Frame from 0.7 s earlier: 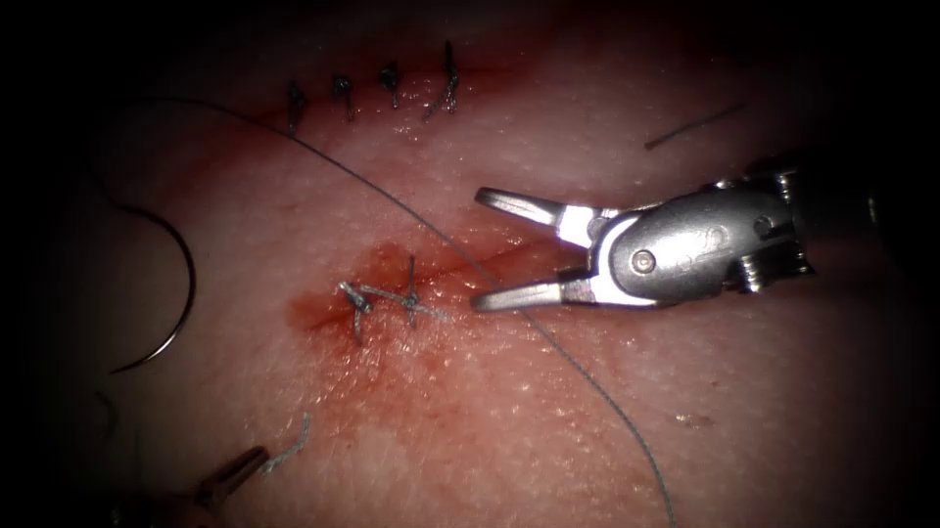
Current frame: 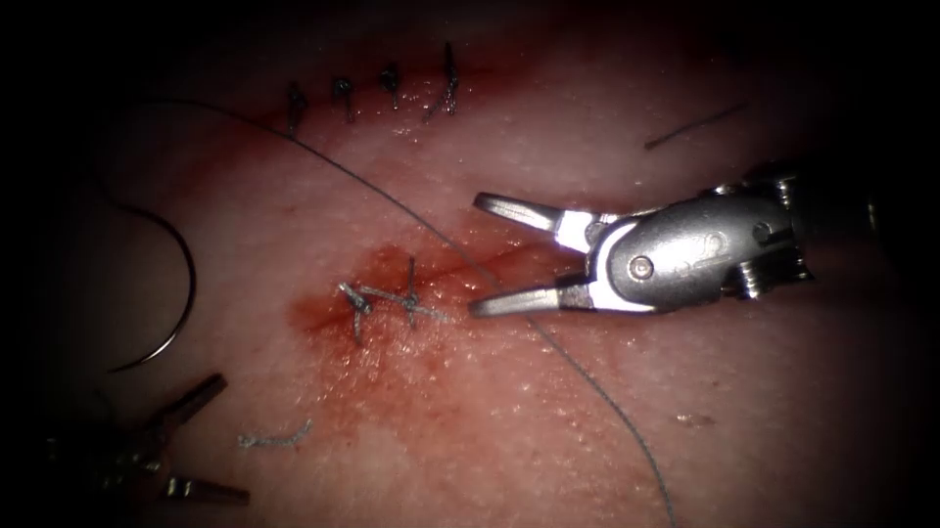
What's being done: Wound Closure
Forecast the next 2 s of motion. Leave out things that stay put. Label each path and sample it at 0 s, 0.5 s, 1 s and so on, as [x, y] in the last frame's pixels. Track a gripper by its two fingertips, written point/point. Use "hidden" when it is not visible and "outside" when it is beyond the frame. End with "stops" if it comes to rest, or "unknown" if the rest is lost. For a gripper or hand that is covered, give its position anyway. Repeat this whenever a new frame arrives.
curved suture needle: [167, 283] [167, 283] [171, 291] [178, 284] [181, 255]
left gripper: [222, 380]/[247, 499] [178, 260]/[231, 370] [165, 286]/[206, 370] [172, 314]/[203, 374] [178, 324]/[188, 343]

